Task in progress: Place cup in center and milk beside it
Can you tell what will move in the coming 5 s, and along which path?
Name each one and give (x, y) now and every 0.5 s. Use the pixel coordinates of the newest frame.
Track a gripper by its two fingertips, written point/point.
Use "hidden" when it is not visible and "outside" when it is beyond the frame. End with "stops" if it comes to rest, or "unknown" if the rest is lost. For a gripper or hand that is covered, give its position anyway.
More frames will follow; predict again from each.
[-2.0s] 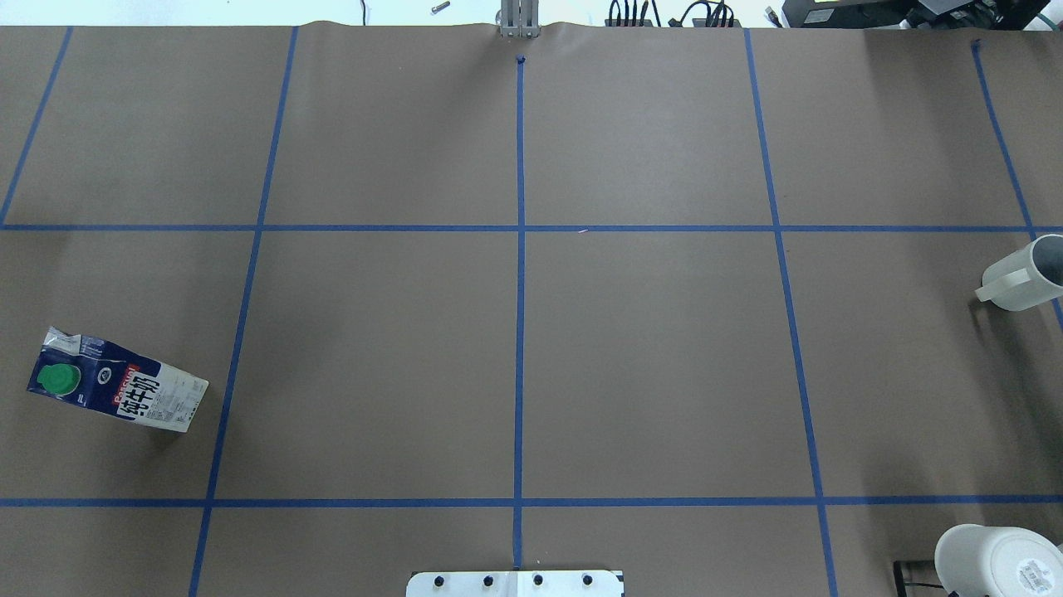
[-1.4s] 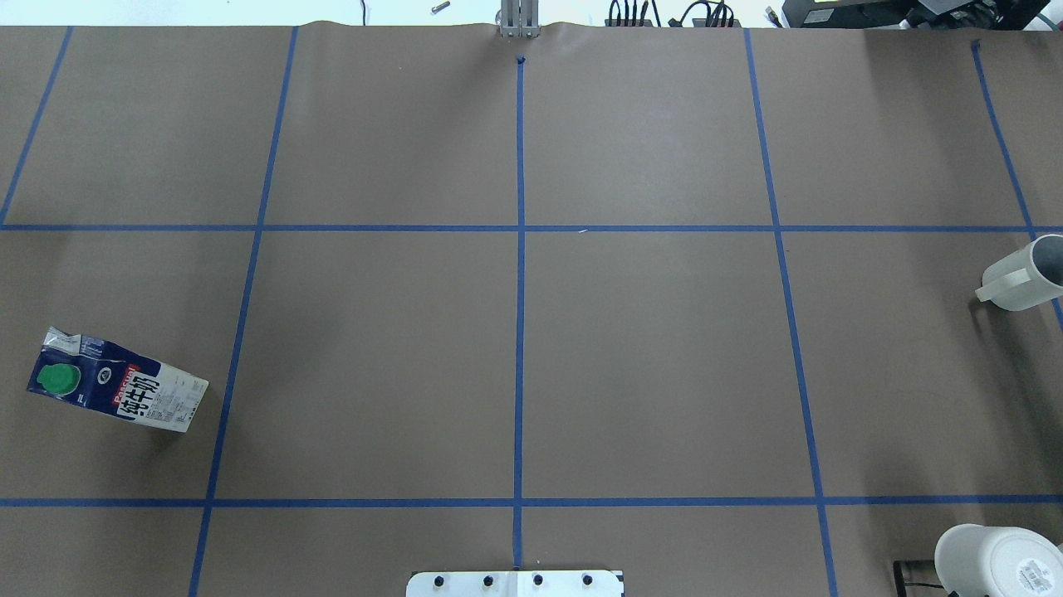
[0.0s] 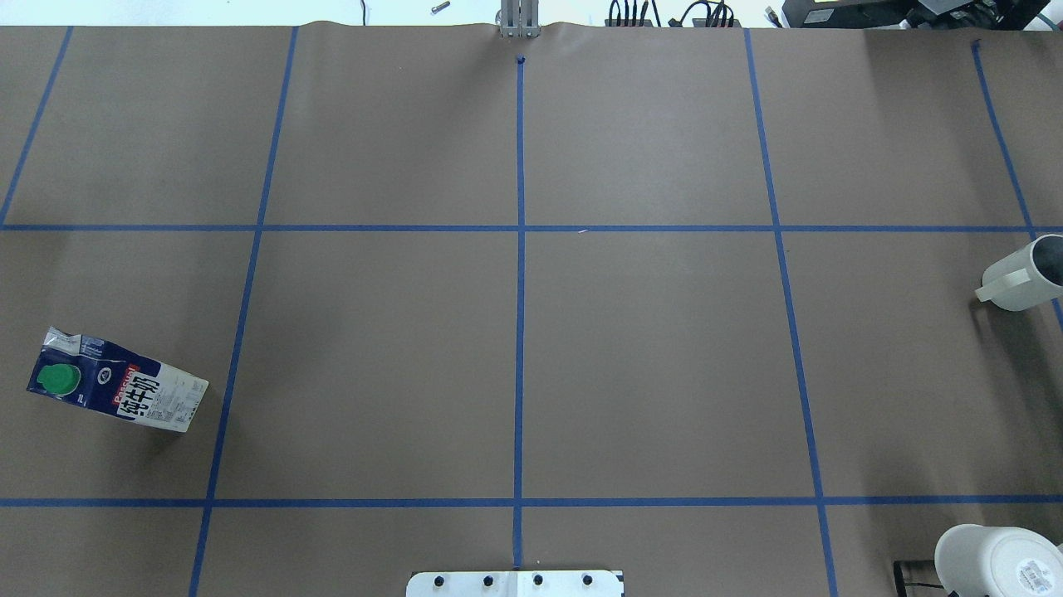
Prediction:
white mug with handle: (1025, 274) (1025, 274) (1025, 274) (1020, 266) (980, 226) (754, 250) (584, 297) (528, 304) (528, 299) (528, 294) (518, 288)
robot's right gripper: outside outside (1055, 271)/outside outside (1012, 222)/(1015, 222) (785, 241)/(788, 241) (615, 285)/(618, 283) (557, 289)/(560, 288) (555, 283)/(558, 282) (558, 279)/(560, 278) (547, 274)/(550, 273)

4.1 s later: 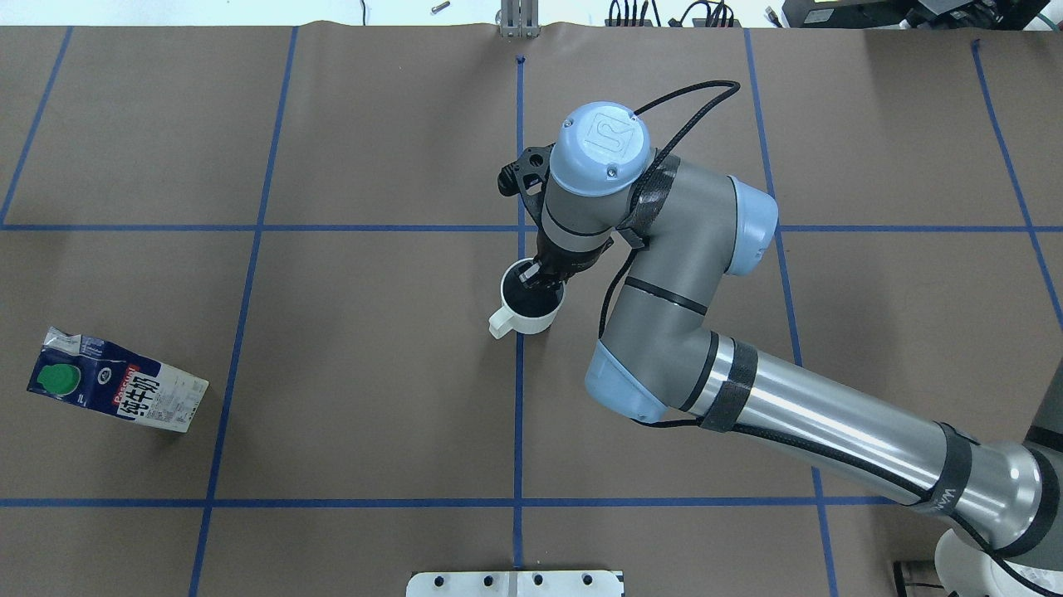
white mug with handle: (530, 298) (527, 293) (515, 287) stops
robot's left gripper: outside outside outside outside outside outside/(52, 243) (28, 314)/(96, 312) (28, 319)/(101, 325) (24, 329)/(97, 341) (37, 340)/(109, 354) (35, 345)/(107, 358)
robot's right gripper: (557, 282)/(559, 281) (556, 278)/(558, 277) (545, 274)/(548, 272) (514, 271)/(548, 256) (530, 234)/(588, 212) (637, 222)/(696, 204) (721, 229)/(781, 215) (755, 239)/(815, 225) (813, 254)/(873, 237) (834, 260)/(894, 242) (840, 261)/(901, 243)

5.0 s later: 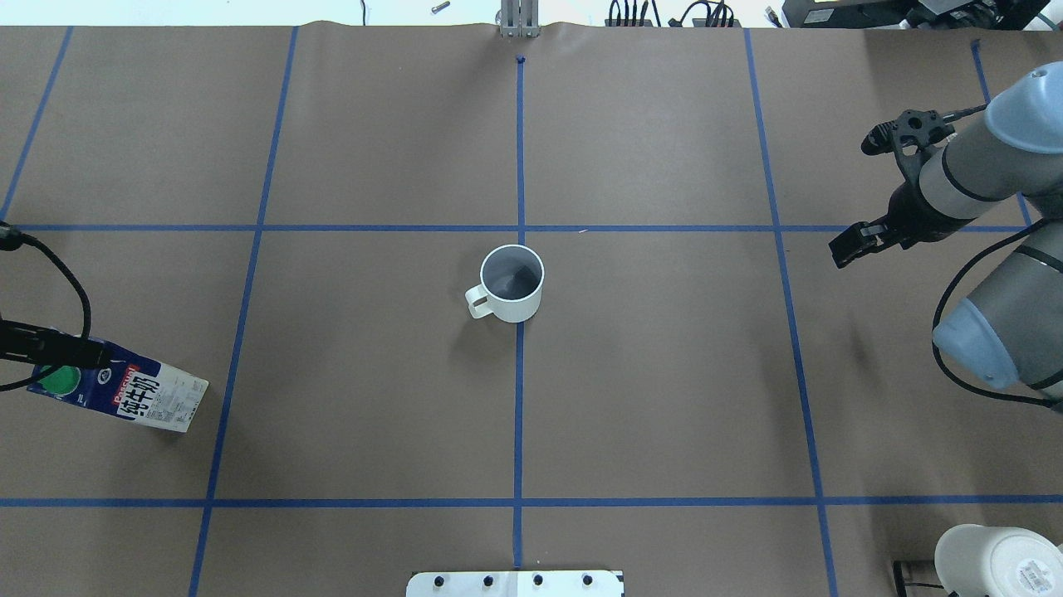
blue and white milk carton: (118, 381) (118, 381) (118, 381) (118, 380) (119, 378) (177, 328) (264, 270) (370, 207) (441, 191) (454, 202) (458, 208)
robot's left gripper: (35, 344)/(107, 358) (36, 348)/(109, 361) (47, 347)/(119, 360) (58, 350)/(125, 361) (71, 354)/(122, 362) (101, 317)/(151, 322) (237, 224)/(290, 225) (341, 168)/(392, 167) (411, 160)/(460, 157) (428, 175)/(474, 173) (424, 176)/(482, 172)
robot's right gripper: (840, 261)/(900, 243) (868, 257)/(930, 242) (879, 256)/(941, 243) (882, 256)/(945, 242) (882, 255)/(945, 242) (940, 243)/(1004, 233) outside outside stops

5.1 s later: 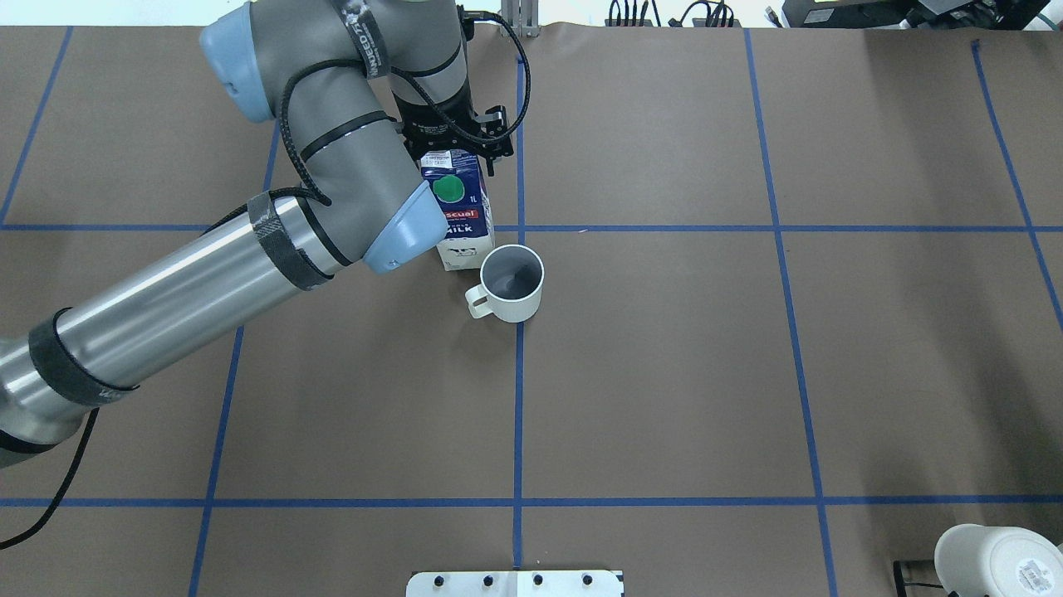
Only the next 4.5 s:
robot's left gripper: (421, 175)/(486, 170) (378, 152)/(450, 145) (163, 119)/(238, 122) outside outside outside outside outside outside outside

